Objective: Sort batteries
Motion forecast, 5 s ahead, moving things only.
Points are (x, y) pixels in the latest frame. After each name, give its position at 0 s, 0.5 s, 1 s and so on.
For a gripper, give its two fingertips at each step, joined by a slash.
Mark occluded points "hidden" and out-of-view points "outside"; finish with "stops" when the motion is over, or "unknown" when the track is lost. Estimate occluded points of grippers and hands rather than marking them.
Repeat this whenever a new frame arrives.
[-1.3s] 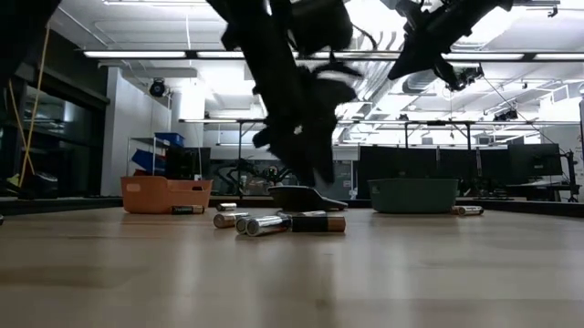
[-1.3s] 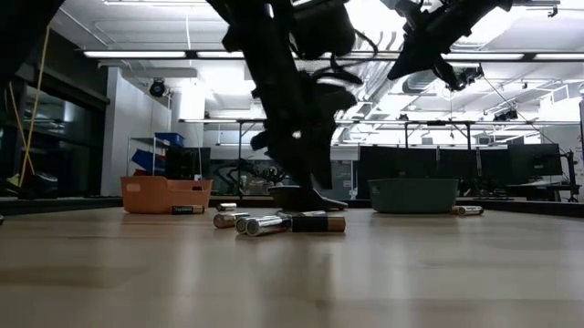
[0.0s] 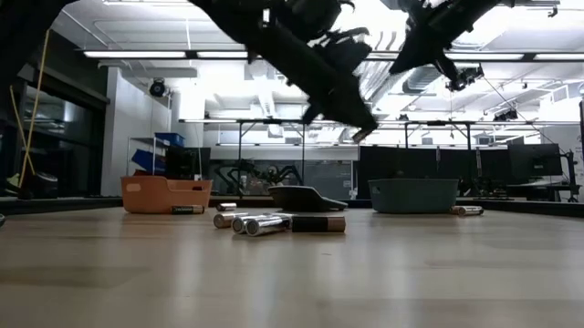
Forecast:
black and copper battery: (231, 220) (231, 220) (231, 220) (231, 220) (221, 220) (170, 222) (131, 225) (122, 226) (113, 227) (280, 164) (381, 126)
robot's left gripper: (374, 129)/(376, 128) (399, 146)/(405, 143) (337, 119)/(348, 104) (217, 188)/(232, 180) (214, 223)/(233, 221) (213, 212)/(215, 213) (125, 154)/(92, 145) (133, 205)/(48, 210) (117, 250)/(105, 252) (328, 132)/(327, 132) (409, 137)/(412, 137)
robot's right gripper: (390, 73)/(390, 73) (391, 35)/(391, 35) (391, 36)/(391, 36) (397, 49)/(397, 49) (395, 62)/(395, 62) (395, 63)/(395, 63) (397, 66)/(397, 66) (402, 71)/(402, 71) (404, 72)/(404, 72) (404, 66)/(404, 66) (397, 53)/(397, 53)

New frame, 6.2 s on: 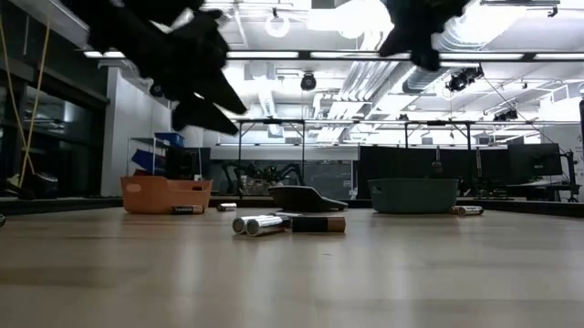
silver battery: (290, 218) (290, 218) (290, 218) (288, 219) (192, 147) (181, 148) hidden hidden hidden hidden hidden
robot's left gripper: (236, 130)/(243, 112) (213, 63)/(214, 46) (196, 35)/(194, 15) (196, 30)/(195, 6) outside outside outside outside outside (242, 25)/(239, 6) (236, 72)/(233, 50)
robot's right gripper: (379, 55)/(380, 56) (308, 140)/(320, 156) (263, 202)/(286, 204) (284, 229)/(290, 229) (189, 139)/(192, 141) (184, 147)/(186, 150) (172, 134)/(188, 154) (232, 96)/(245, 107) (333, 120)/(337, 131) (466, 119)/(463, 131) (329, 134)/(325, 142)

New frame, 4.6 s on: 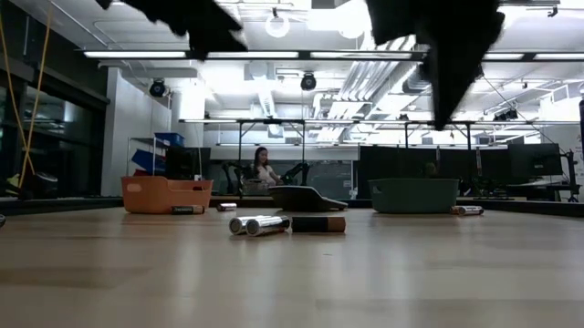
black and copper battery: (318, 224) (318, 224) (318, 224) (318, 224) (318, 224) (377, 182) (420, 157) (420, 170) stops
robot's left gripper: (246, 52)/(242, 35) (237, 43)/(235, 19) outside outside outside outside outside outside stops
robot's right gripper: (440, 118)/(438, 130) (329, 157)/(323, 161) (313, 165)/(312, 170) (334, 170)/(325, 175) (328, 234)/(319, 227) (353, 196)/(353, 195) (426, 152)/(429, 152) (419, 176)/(422, 176) stops

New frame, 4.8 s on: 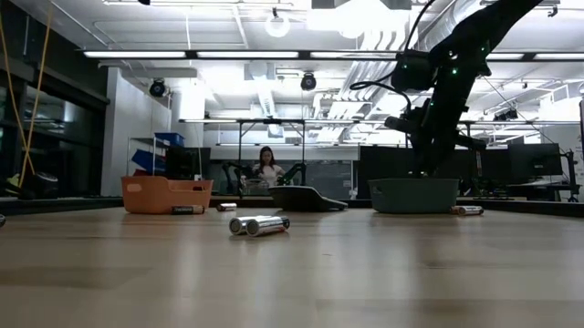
robot's left gripper: outside outside outside outside outside outside outside (252, 94)/(254, 77) (241, 180)/(257, 168) (234, 205)/(251, 201) (242, 204)/(260, 198)
robot's right gripper: (416, 178)/(420, 179) (416, 178)/(419, 179) (415, 178)/(420, 179) (411, 177)/(419, 179) (402, 170)/(416, 174) (372, 117)/(384, 122) (361, 100)/(372, 107) (401, 51)/(413, 63) (450, 41)/(460, 52) stops

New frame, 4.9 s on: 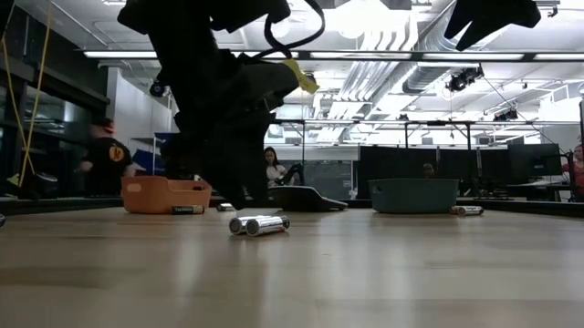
silver battery: (251, 224) (236, 223) (224, 153) (179, 139) (160, 169) hidden hidden hidden hidden hidden hidden
silver battery: (268, 225) (268, 225) (268, 225) (268, 225) (268, 225) (268, 225) (268, 225) (268, 225) (268, 225) (264, 217) (253, 196)
robot's left gripper: (243, 204)/(261, 198) (236, 229)/(254, 227) (212, 219)/(214, 219) (183, 124)/(184, 124) (156, 168)/(159, 169) (169, 157)/(184, 153) (234, 172)/(256, 154) (269, 187)/(304, 177) (241, 245)/(277, 246) (258, 243)/(293, 246) (264, 227)/(268, 228)

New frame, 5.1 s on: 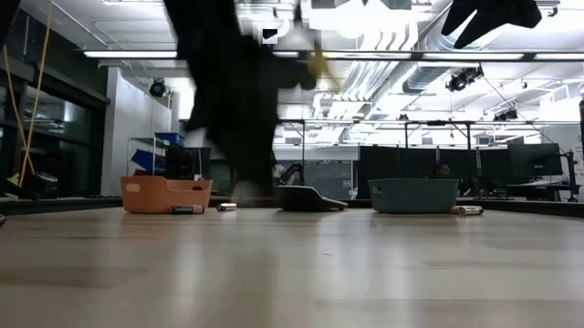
silver battery: (251, 191) (193, 125) (168, 173) hidden hidden hidden hidden hidden hidden hidden hidden
robot's left gripper: (266, 188)/(270, 188) (187, 145)/(189, 145) (162, 176)/(165, 176) (191, 155)/(207, 150) (244, 108)/(257, 84) (262, 53)/(272, 19) (262, 53)/(272, 18) (262, 53)/(272, 19) (263, 50)/(272, 14) (264, 49)/(271, 13) (264, 44)/(270, 6)
robot's right gripper: (445, 35)/(456, 47) (440, 31)/(452, 44) (434, 40)/(446, 51) (435, 40)/(447, 52) (435, 45)/(447, 57) (481, 62)/(478, 83) outside outside/(582, 217) outside outside outside

